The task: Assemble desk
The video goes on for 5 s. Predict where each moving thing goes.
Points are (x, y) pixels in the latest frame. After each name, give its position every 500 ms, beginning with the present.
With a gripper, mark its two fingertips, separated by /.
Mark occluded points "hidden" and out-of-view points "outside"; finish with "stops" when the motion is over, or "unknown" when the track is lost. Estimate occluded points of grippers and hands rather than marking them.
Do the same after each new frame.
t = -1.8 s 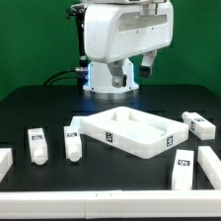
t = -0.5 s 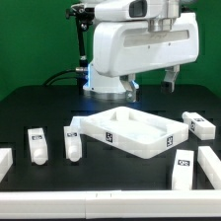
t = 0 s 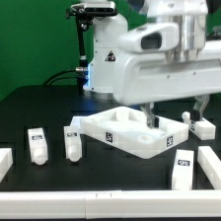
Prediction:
white desk leg: (183, 172) (183, 172) (183, 172) (183, 172) (182, 171) (176, 166) (163, 151) (153, 137) (104, 117) (81, 112) (67, 111)
gripper: (156, 128)/(191, 122) (156, 130)/(191, 124) (164, 149)/(204, 144) (159, 158)/(200, 154) (156, 175)/(197, 172) (164, 178)/(189, 176) (163, 172)/(180, 170) (143, 139)/(160, 137) (106, 129)/(122, 126) (96, 117)/(113, 115) (46, 112)/(62, 110)

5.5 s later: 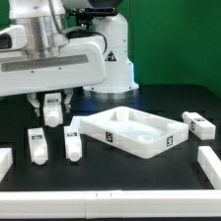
white desk leg: (53, 109) (34, 115) (14, 120) (7, 127) (15, 131) stops
gripper: (44, 113)/(60, 111) (13, 123)/(27, 122) (4, 125)/(18, 124) outside/(8, 128) (7, 134)/(21, 133) (8, 132)/(21, 131) (21, 110)/(53, 107) (36, 115)/(68, 113) (70, 110)/(100, 112) (72, 113)/(101, 115) (82, 111)/(108, 114)

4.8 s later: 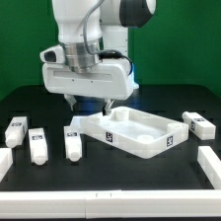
white desk top: (135, 131) (135, 131) (135, 131) (136, 131) (143, 131) (147, 126) (148, 108) (147, 105) (147, 107) (144, 124) (140, 146)
white desk leg: (200, 126) (200, 126) (200, 126) (200, 126) (201, 125) (206, 124) stops
gripper: (78, 110)/(104, 114) (83, 111)/(108, 114) (88, 114)/(108, 120) (92, 117)/(113, 123) (102, 120)/(104, 120) (102, 113)/(104, 113) (99, 107)/(101, 107) (88, 110)/(90, 109) (89, 114)/(92, 114) (80, 135)/(83, 135) (78, 148)/(81, 148)

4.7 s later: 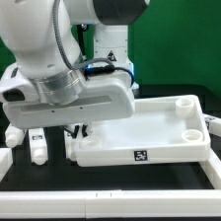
white desk top: (143, 132) (137, 155) (147, 164) (149, 169) (150, 172) stops
gripper: (80, 135)/(83, 135) (75, 162)/(78, 162) (75, 165)/(78, 165) (81, 169)/(85, 169) (82, 174)/(86, 174) (82, 175)/(86, 175) (77, 148)/(112, 148) (88, 139)/(127, 140) (136, 111)/(174, 111) (148, 110)/(184, 111) (173, 112)/(208, 112)

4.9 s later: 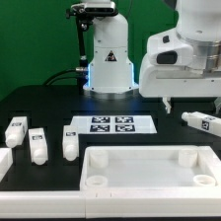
white desk leg: (206, 124) (206, 124) (206, 124) (206, 124) (206, 124) (206, 124) (206, 124) (207, 123) (197, 123) (188, 124) (186, 126)
gripper: (175, 112)/(209, 112) (188, 109)/outside (197, 105)/outside (210, 99)/outside (215, 103)/outside (213, 111)/outside (207, 124)/outside (209, 128)/outside (199, 126)/(210, 124) (180, 128)/(193, 128) (173, 128)/(199, 128)

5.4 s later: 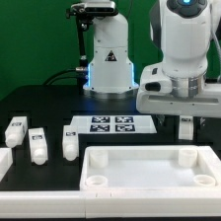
white desk leg: (186, 126) (186, 126) (186, 126) (186, 126) (186, 126) hidden hidden (194, 97) (199, 100) (202, 105) (202, 112)
gripper: (168, 125)/(196, 126) (178, 114)/(209, 112) (182, 114)/(212, 113) (179, 119)/(210, 120) (171, 125)/(202, 128) (172, 126)/(197, 130) (179, 116)/(193, 118) (188, 103)/(203, 104) (193, 85)/(211, 82) (187, 94)/(205, 91) (192, 82)/(212, 79)

